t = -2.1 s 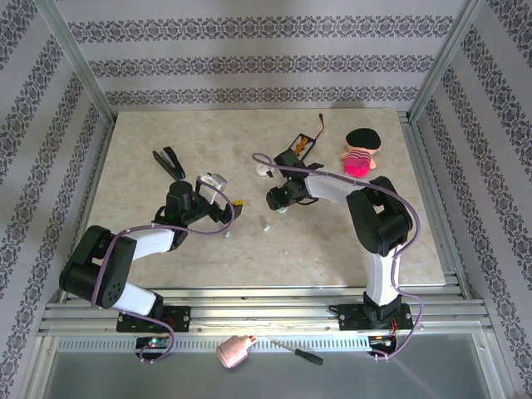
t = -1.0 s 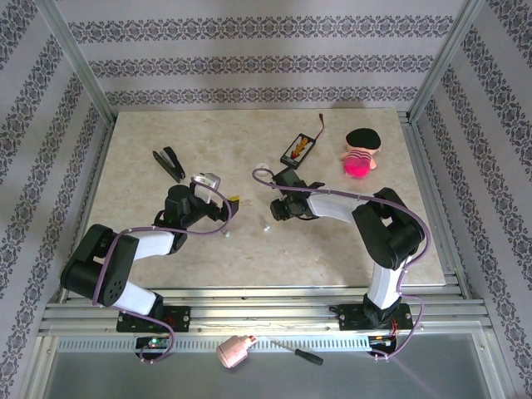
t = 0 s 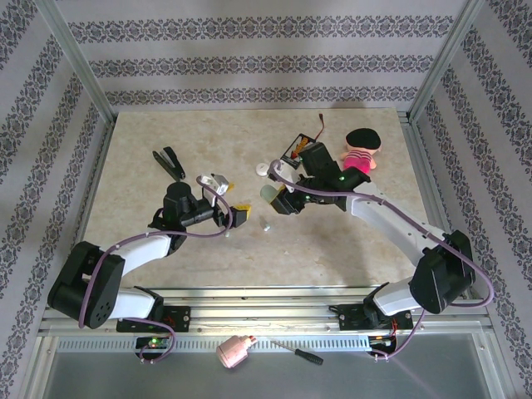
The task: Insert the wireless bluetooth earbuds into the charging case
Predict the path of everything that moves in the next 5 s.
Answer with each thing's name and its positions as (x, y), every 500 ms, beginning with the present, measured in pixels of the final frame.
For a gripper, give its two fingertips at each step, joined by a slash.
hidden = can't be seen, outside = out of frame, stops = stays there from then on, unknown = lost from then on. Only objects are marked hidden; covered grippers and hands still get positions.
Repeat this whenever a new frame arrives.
mint green charging case: (269, 194) (256, 202) (250, 207) (250, 209) (249, 209) (249, 208) (249, 208) (249, 208) (250, 208) (249, 206) (241, 196)
robot's left gripper: (237, 186)/(252, 207) (250, 201)/(254, 221) (253, 207)/(254, 222) (253, 209)/(254, 221) (253, 208)/(254, 223) (253, 209)/(254, 222) (253, 210)/(254, 221) (253, 208)/(254, 218) (253, 209)/(254, 219) (252, 209)/(253, 219) (246, 199)/(248, 208)
robot's right gripper: (270, 201)/(274, 194) (257, 209)/(259, 202) (254, 214)/(255, 207) (255, 215)/(256, 208) (254, 216)/(254, 209) (253, 216)/(254, 209) (253, 216)/(254, 209) (253, 213)/(256, 201) (254, 202)/(259, 188) (254, 196)/(262, 179) (260, 200)/(270, 182)

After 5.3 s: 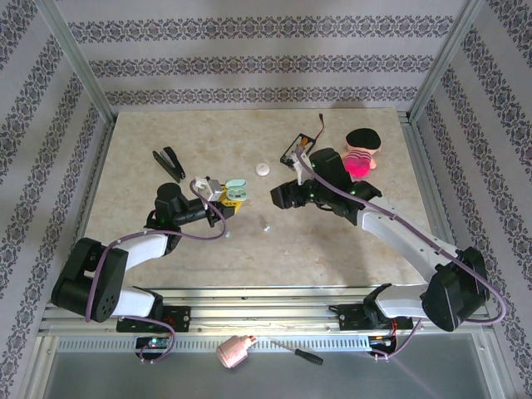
robot's right gripper: (270, 190)/(285, 183) (271, 211)/(280, 214) (264, 220)/(271, 223) (261, 220)/(267, 223) (259, 221)/(265, 223) (258, 221)/(262, 223) (254, 224)/(258, 225) (254, 225)/(257, 226) (265, 220)/(268, 220) (284, 212)/(287, 212) (263, 194)/(266, 194)

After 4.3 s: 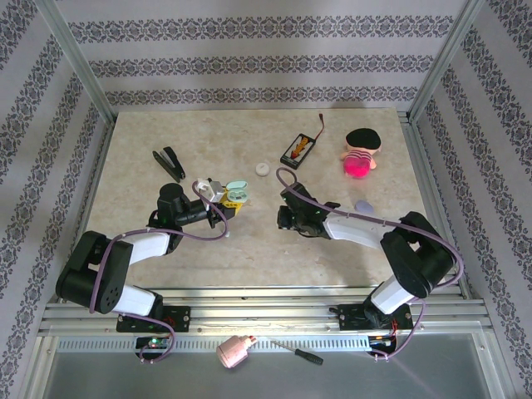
mint green charging case: (237, 192) (238, 193) (239, 193) (239, 194) (239, 194) (237, 192) (224, 179) (202, 165) (198, 163) (195, 162) (192, 162)
mint green earbud: hidden hidden hidden hidden (243, 198) (241, 196) (229, 183) (208, 168) (204, 166) (202, 165) (199, 165)
robot's left gripper: (238, 194)/(242, 202) (239, 195)/(242, 204) (240, 196)/(243, 204) (241, 197)/(244, 206) (241, 197)/(244, 206) (241, 197)/(244, 205) (226, 182)/(230, 190) (203, 168)/(209, 174) (198, 167)/(205, 172) (197, 165)/(204, 171) (194, 166)/(201, 171)
robot's right gripper: (279, 216)/(282, 216) (280, 202)/(283, 202) (244, 192)/(246, 191) (240, 193)/(242, 191) (244, 194)/(246, 193) (241, 196)/(250, 192) (245, 198)/(260, 192) (232, 219)/(242, 218) (212, 225)/(221, 224) (223, 236)/(230, 235) (222, 228)/(231, 224)

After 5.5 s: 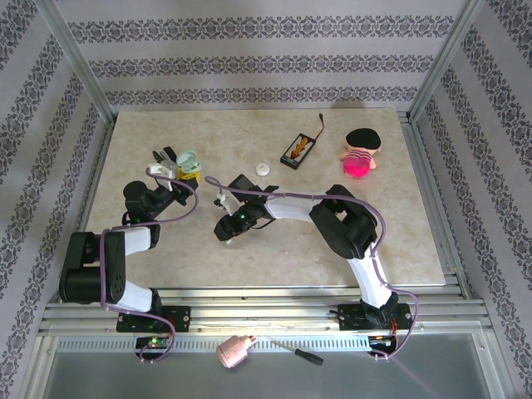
mint green charging case: (189, 162) (188, 162) (184, 160) (179, 161) (179, 161) (182, 162) (203, 165) (226, 174) (235, 178) stops
mint green earbud: (195, 165) (194, 165) (191, 162) (186, 164) (186, 164) (189, 164) (209, 168) hidden hidden hidden hidden
robot's left gripper: (191, 166)/(198, 171) (191, 166)/(198, 170) (187, 164)/(194, 168) (182, 165)/(189, 168) (182, 165)/(190, 169) (185, 167)/(192, 170) (205, 169)/(211, 174) (232, 180)/(237, 187) (237, 184)/(241, 192) stops
robot's right gripper: (215, 236)/(222, 233) (225, 243)/(233, 239) (224, 242)/(231, 236) (220, 248)/(226, 240) (222, 245)/(226, 240) (233, 234)/(237, 231) (237, 212)/(242, 210) (225, 181)/(229, 180) stops

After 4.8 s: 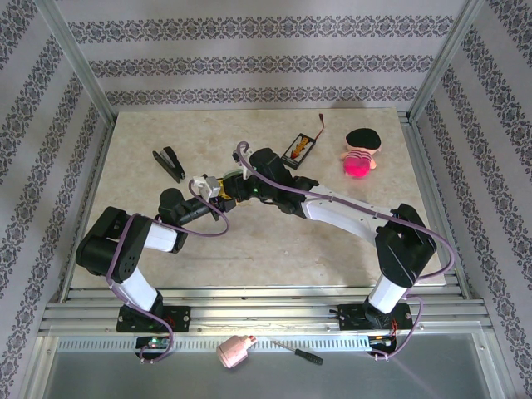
mint green charging case: (235, 179) (235, 179) (234, 178) hidden (235, 184) (234, 183) (241, 179) (242, 179) (262, 194) (282, 210) (284, 214)
robot's left gripper: (237, 184)/(242, 192) (237, 184)/(241, 192) (236, 182)/(241, 190) (236, 182)/(241, 191) (235, 183)/(240, 192) (235, 181)/(240, 189) (244, 177)/(249, 185) (245, 177)/(249, 185) (239, 178)/(250, 203) (247, 192)/(253, 221) (236, 185)/(249, 212)
robot's right gripper: (222, 181)/(227, 179) (223, 182)/(229, 180) (225, 179)/(236, 175) (228, 170)/(249, 164) (229, 167)/(251, 164) (240, 174)/(257, 179) (242, 174)/(247, 182) (244, 173)/(246, 177) (267, 182)/(270, 186) (282, 206)/(286, 210) (287, 199)/(304, 209)

